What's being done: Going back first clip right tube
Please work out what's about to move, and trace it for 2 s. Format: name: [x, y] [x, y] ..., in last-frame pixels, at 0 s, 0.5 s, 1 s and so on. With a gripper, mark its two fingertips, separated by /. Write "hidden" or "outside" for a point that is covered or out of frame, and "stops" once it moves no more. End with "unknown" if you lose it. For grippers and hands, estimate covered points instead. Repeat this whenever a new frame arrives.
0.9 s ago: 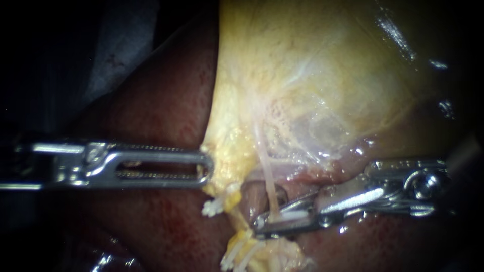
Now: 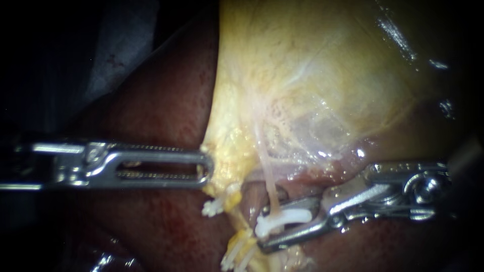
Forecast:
left gripper: [212, 164]/[211, 171] [211, 162]/[210, 168] [210, 159]/[209, 165] [210, 155]/[209, 162] [209, 153]/[209, 160]
right gripper: [262, 213]/[261, 247] [278, 193]/[277, 234] [309, 155]/[318, 195] [330, 133]/[340, 181] [343, 119]/[354, 173]

